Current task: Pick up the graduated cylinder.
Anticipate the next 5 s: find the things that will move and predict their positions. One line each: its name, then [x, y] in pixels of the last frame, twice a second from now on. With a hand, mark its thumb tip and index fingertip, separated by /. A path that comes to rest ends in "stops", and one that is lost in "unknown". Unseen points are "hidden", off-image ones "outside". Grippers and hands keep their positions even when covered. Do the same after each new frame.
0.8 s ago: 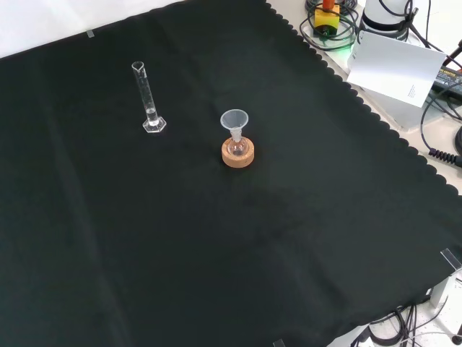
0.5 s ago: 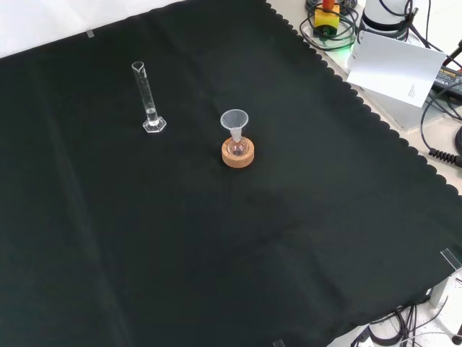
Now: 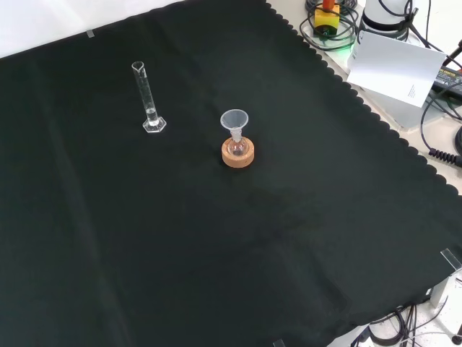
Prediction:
white and black robot hand: outside outside outside [162, 18]/[123, 6] outside outside outside outside [160, 58]/[117, 47] [163, 75]/[120, 68] [163, 83]/[121, 79]

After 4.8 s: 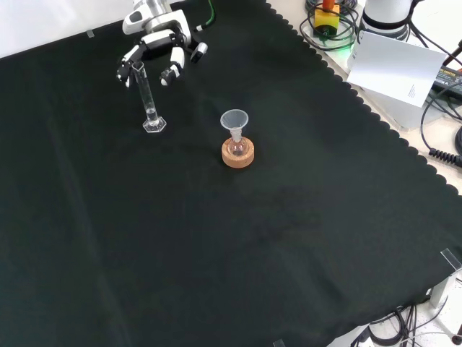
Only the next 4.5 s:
glass graduated cylinder: [147, 99] [147, 99] [147, 99] [147, 99] [147, 99] [147, 99] [147, 99] [148, 98] [149, 92] [149, 85]
white and black robot hand: [164, 82]/[121, 77] [163, 86]/[121, 82] [161, 90]/[121, 87] [160, 93]/[122, 91] [159, 95]/[125, 94] [158, 96]/[127, 96] [155, 97]/[130, 97] [154, 98]/[135, 97] [155, 95]/[139, 94] [154, 90]/[139, 91]

